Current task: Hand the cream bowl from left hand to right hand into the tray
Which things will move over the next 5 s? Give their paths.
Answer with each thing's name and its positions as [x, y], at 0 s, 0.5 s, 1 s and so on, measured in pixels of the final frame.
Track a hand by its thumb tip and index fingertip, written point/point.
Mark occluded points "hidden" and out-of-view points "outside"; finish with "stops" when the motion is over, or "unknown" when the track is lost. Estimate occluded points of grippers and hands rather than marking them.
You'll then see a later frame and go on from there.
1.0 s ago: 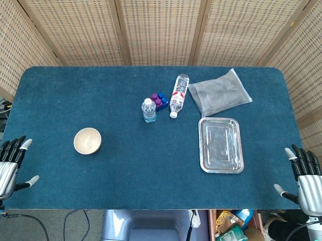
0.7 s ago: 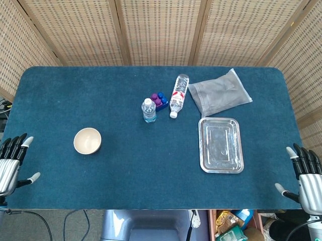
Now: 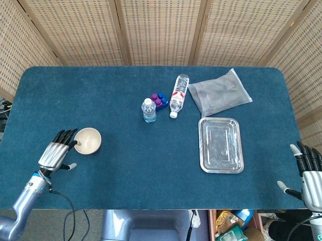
cream bowl: [88, 141] [88, 141] [94, 139] [142, 151] [171, 159] [174, 160] [174, 160] [174, 160] [174, 160] [173, 160] [166, 161]
left hand: [75, 165]/[80, 144] [84, 155]/[85, 149] [91, 155]/[91, 151] [133, 162]/[136, 157] [159, 169]/[168, 161] [143, 164]/[165, 141] [100, 146]/[113, 115] [58, 150]/[52, 113] [55, 150]/[48, 113] stops
right hand: [278, 182]/[291, 145] [279, 181]/[292, 144] [279, 181]/[292, 144] [281, 177]/[295, 141] [288, 174]/[305, 139] [285, 175]/[300, 140] [259, 180]/[260, 146] [212, 185]/[193, 161] [193, 179]/[175, 161] [182, 175]/[169, 164] [177, 172]/[169, 165]

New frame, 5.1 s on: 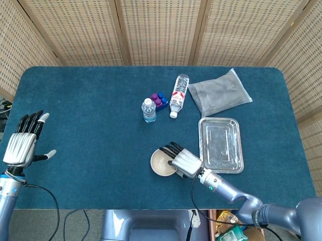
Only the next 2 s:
cream bowl: [165, 162] [182, 139] [212, 136] [223, 139] [225, 141]
left hand: [55, 151]/[49, 114] [57, 152]/[51, 115] [59, 153]/[54, 116] stops
right hand: [176, 171]/[170, 165] [193, 152]/[189, 144] [223, 150]/[218, 141] [232, 152]/[224, 139] [238, 159]/[228, 135]

